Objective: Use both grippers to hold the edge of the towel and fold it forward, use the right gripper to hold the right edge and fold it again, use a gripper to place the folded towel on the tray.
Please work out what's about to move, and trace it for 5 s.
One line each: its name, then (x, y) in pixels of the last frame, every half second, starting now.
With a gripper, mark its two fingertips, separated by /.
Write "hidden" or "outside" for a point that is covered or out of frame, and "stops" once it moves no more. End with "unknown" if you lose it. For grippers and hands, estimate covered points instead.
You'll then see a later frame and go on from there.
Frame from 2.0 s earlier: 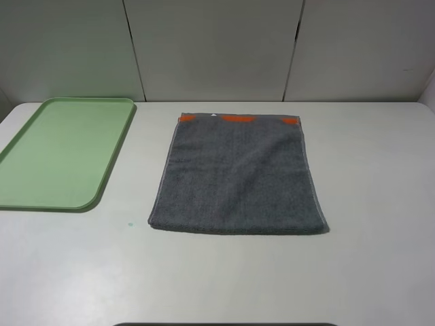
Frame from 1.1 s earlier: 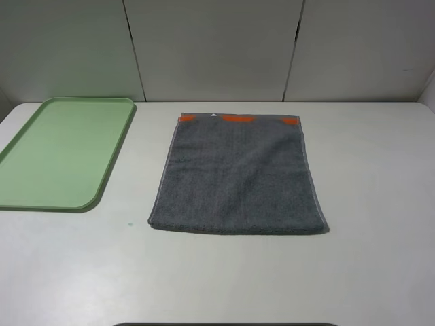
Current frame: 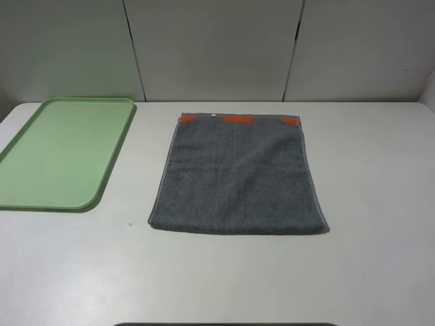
left gripper: outside outside outside (58, 234)/(36, 162) (112, 238)/(102, 172) (143, 233)/(140, 174) (160, 227)/(161, 175) (166, 225)/(168, 176) stops
right gripper: outside outside outside (382, 198)/(407, 125) (352, 202)/(362, 138) (340, 203)/(346, 143) (338, 202)/(344, 142) (331, 205)/(337, 149) (315, 222)/(320, 173) (302, 234)/(310, 189) (298, 242)/(306, 199)

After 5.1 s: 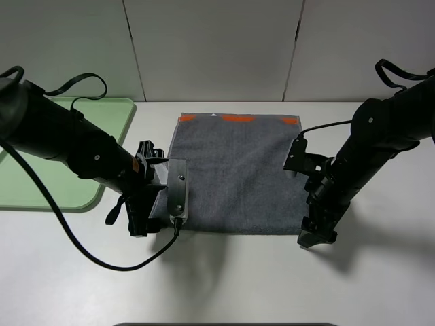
grey towel with orange pattern: (238, 175) (238, 175) (237, 174) (240, 173) (243, 174) (242, 171) (240, 169) (245, 175) (247, 179) (242, 177) (237, 178)
left gripper: (168, 223)/(170, 175) (169, 219)/(171, 185) (170, 208)/(171, 199) (169, 205)/(170, 201) (168, 205)/(169, 200) (161, 193)/(162, 189) (154, 184)/(155, 179) (159, 190)/(160, 185) (161, 185)/(162, 179) (158, 167)/(158, 162) (158, 159)/(159, 154)
right gripper: (298, 243)/(306, 200) (298, 244)/(306, 202) (302, 226)/(305, 213) (306, 219)/(308, 215) (312, 223)/(314, 218) (319, 210)/(321, 205) (329, 197)/(331, 191) (343, 195)/(345, 189) (348, 190)/(349, 184) (340, 175)/(341, 170) (324, 162)/(325, 158)

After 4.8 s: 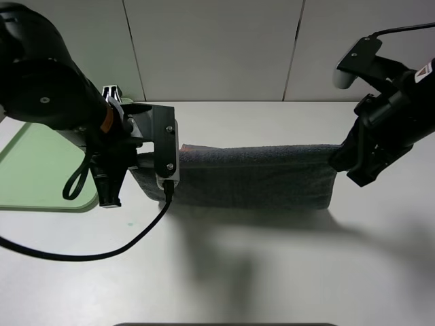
grey towel with orange pattern: (237, 177) (237, 179) (237, 181) (239, 179) (242, 181) (247, 185) stops
left gripper: (156, 162)/(157, 157) (160, 155)/(161, 150) (165, 149)/(166, 145) (169, 148)/(170, 143) (165, 156)/(168, 138) (161, 167)/(166, 130) (161, 168)/(166, 130) (162, 166)/(164, 129) (158, 156)/(157, 116) (158, 152)/(156, 112) (156, 153)/(154, 113)
right gripper: (328, 163)/(330, 158) (319, 161)/(320, 157) (313, 159)/(314, 155) (315, 156)/(317, 152) (312, 160)/(317, 150) (308, 166)/(319, 146) (307, 164)/(319, 144) (307, 164)/(319, 143) (312, 168)/(324, 142) (352, 144)/(378, 114) (424, 187)/(434, 183)

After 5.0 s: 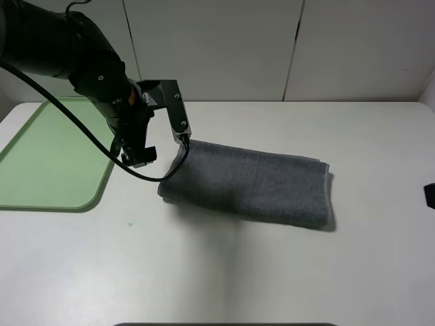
grey towel with orange pattern: (247, 185) (247, 185) (247, 185) (247, 185) (247, 185) (247, 185) (247, 185) (247, 185) (246, 185) (244, 184) (236, 182)
left gripper: (156, 153)/(154, 113) (156, 153)/(154, 113) (156, 153)/(154, 113) (158, 153)/(153, 115) (171, 153)/(142, 124) (183, 153)/(131, 133) (195, 166)/(135, 152) (197, 177)/(144, 164) (196, 184)/(153, 172) (191, 182)/(164, 175) (179, 178)/(172, 176)

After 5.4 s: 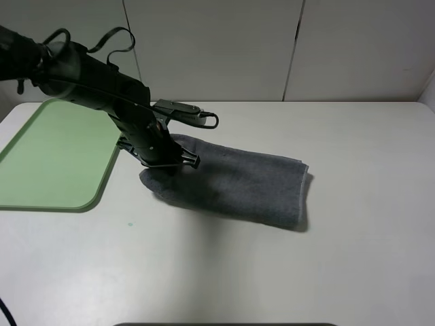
grey towel with orange pattern: (227, 181) (194, 173) (160, 165) (147, 161) (160, 162) (171, 162) (174, 163) (175, 167) (176, 174) stops
left gripper: (173, 175)/(167, 173) (142, 160)/(136, 158) (112, 146)/(106, 144) (108, 136)/(102, 134) (138, 137)/(132, 135) (162, 147)/(156, 145) (167, 151)/(160, 148) (175, 155)/(146, 142) (185, 162)/(127, 133) (181, 157)/(118, 133) (180, 166)/(119, 148)

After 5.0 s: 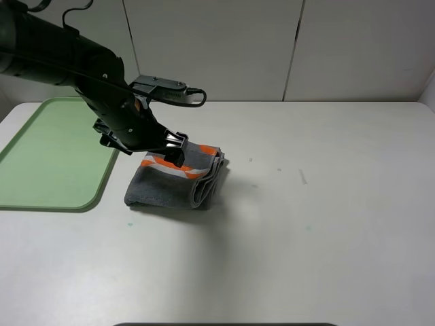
grey towel with orange pattern: (176, 175) (176, 175) (176, 175) (176, 175) (176, 174) (175, 174) (175, 173) (167, 171) (141, 163) (106, 151) (82, 138)
left gripper: (179, 167)/(119, 149) (168, 177)/(112, 164) (165, 176)/(112, 169) (168, 181)/(118, 176) (167, 181)/(125, 177) (157, 179)/(142, 177) (152, 179)/(146, 177) (146, 173)/(139, 171) (121, 157)/(115, 156) (88, 142)/(82, 141) (65, 129)/(59, 128)

